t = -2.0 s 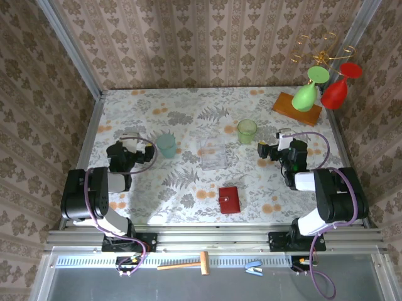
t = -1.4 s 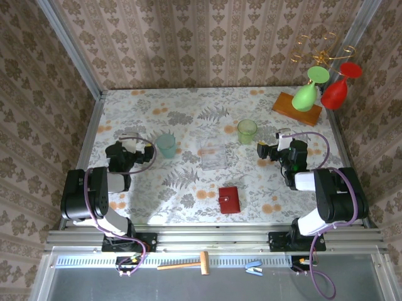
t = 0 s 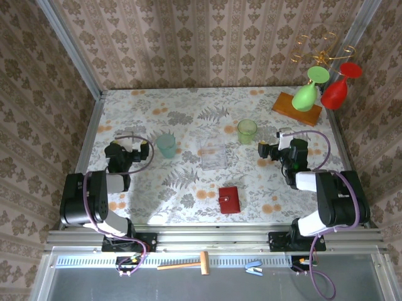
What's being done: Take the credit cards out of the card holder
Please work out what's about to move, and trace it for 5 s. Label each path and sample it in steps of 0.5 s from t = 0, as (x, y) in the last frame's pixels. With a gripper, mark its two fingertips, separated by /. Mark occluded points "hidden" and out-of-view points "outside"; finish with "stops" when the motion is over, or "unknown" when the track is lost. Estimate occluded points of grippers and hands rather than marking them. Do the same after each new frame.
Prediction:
red card holder: (229, 200) (229, 200) (229, 200) (229, 200) (229, 200) (229, 200) (229, 200) (229, 200) (229, 200) (227, 200) (218, 201)
robot's left gripper: (123, 140)/(144, 141) (111, 137)/(134, 133) (115, 133)/(138, 128) (122, 141)/(144, 137) (117, 143)/(139, 138) (116, 144)/(138, 139) (117, 145)/(138, 139) (135, 145)/(155, 141) (179, 161)/(195, 159) (200, 179)/(214, 178) (196, 181)/(209, 180)
robot's right gripper: (262, 142)/(282, 138) (264, 132)/(285, 130) (242, 133)/(257, 132) (227, 141)/(238, 141) (223, 139)/(229, 139) (223, 141)/(227, 141) (225, 142)/(230, 142) (227, 139)/(232, 139) (234, 171)/(240, 172) (233, 196)/(240, 197) (222, 200)/(227, 201)

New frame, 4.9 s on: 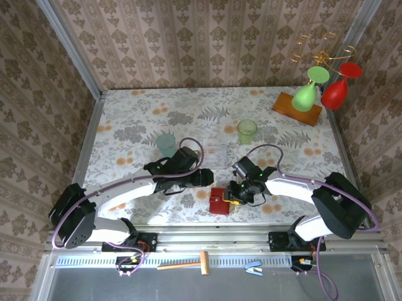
red card holder: (220, 201) (212, 200) (208, 200) (208, 200) (208, 200) (208, 200) (208, 200) (208, 200) (208, 199) (210, 195) (210, 193)
robot's left gripper: (197, 180)/(211, 179) (196, 186)/(206, 185) (201, 193)/(207, 193) (202, 196)/(209, 196) (202, 197)/(208, 197) (201, 197)/(208, 198) (202, 198)/(206, 198) (200, 197)/(201, 197) (193, 193)/(194, 193) (203, 185)/(203, 185) (205, 181)/(206, 181)
robot's right gripper: (225, 199)/(231, 201) (215, 197)/(220, 199) (214, 194)/(215, 194) (213, 196)/(213, 196) (214, 196)/(214, 196) (214, 196)/(214, 196) (214, 196)/(214, 196) (214, 196)/(214, 196) (214, 194)/(217, 196) (221, 193)/(225, 195) (227, 185)/(233, 188)

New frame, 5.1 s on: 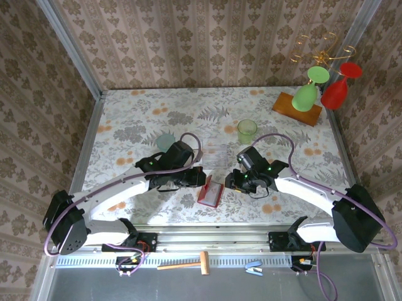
red card holder: (210, 193) (209, 192) (209, 192) (207, 192) (205, 193) (204, 193) (201, 193) (203, 194) (209, 189) stops
pale pink credit card: (211, 194) (210, 194) (209, 194) (207, 194) (206, 195) (206, 195) (202, 196) (201, 198) (203, 192) (205, 189) (205, 189)
robot's left gripper: (205, 181)/(205, 181) (189, 184)/(189, 184) (184, 183)/(184, 183) (183, 176)/(183, 176) (185, 173)/(185, 173) (185, 173)/(185, 173) (178, 171)/(183, 170) (170, 167)/(179, 165) (186, 172)/(193, 170) (200, 184)/(205, 183) (201, 190)/(206, 189)
robot's right gripper: (226, 185)/(233, 188) (221, 186)/(227, 189) (209, 180)/(217, 175) (206, 186)/(205, 171) (200, 184)/(196, 171) (200, 182)/(197, 175) (199, 178)/(199, 178) (211, 184)/(211, 183) (224, 187)/(225, 187) (228, 190)/(229, 190) (229, 190)/(234, 192)

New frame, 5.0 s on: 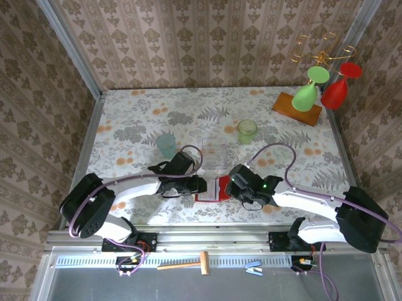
red card holder: (212, 189) (214, 191) (214, 191) (214, 191) (214, 191) (214, 191) (213, 191) (211, 192) (209, 193) stops
pale pink credit card: (205, 189) (205, 190) (205, 190) (205, 190) (205, 190) (205, 190) (204, 190) (202, 192) (200, 193) stops
robot's left gripper: (201, 190)/(206, 189) (199, 194)/(203, 193) (196, 194)/(201, 192) (213, 184)/(216, 183) (223, 188)/(224, 187) (211, 177)/(213, 177) (198, 188)/(199, 188) (196, 193)/(197, 192) (196, 187)/(197, 187) (198, 193)/(199, 192) (196, 193)/(197, 193)
robot's right gripper: (229, 190)/(234, 192) (228, 194)/(239, 195) (226, 194)/(239, 195) (228, 193)/(240, 194) (228, 188)/(238, 190) (220, 187)/(224, 188) (219, 187)/(221, 187) (220, 190)/(221, 190) (212, 192)/(214, 192) (212, 191)/(214, 191) (217, 193)/(219, 193)

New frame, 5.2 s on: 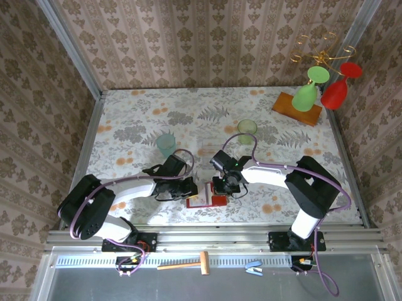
robot's right gripper: (217, 194)/(219, 194) (219, 190)/(221, 190) (218, 186)/(221, 186) (205, 185)/(211, 186) (201, 188)/(206, 190) (200, 191)/(206, 193) (204, 194)/(210, 195) (201, 191)/(207, 193) (200, 191)/(206, 193) (202, 193)/(207, 194) (203, 193)/(209, 194)

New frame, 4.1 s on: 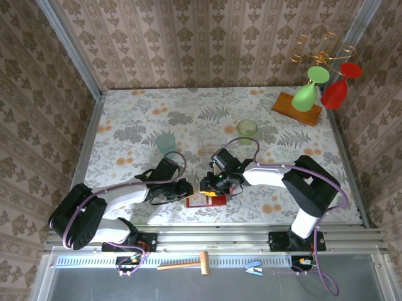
pale pink credit card: (198, 194) (198, 194) (198, 194) (198, 194) (199, 194) (201, 194) (202, 194) (202, 194) (201, 194) (203, 193) (207, 193)
robot's right gripper: (200, 191)/(206, 193) (204, 193)/(209, 195) (202, 193)/(208, 195) (199, 196)/(206, 198) (201, 196)/(208, 198) (202, 194)/(208, 196) (206, 190)/(212, 193) (207, 190)/(210, 192) (206, 191)/(208, 193) (208, 192)/(209, 192) (211, 189)/(211, 189)

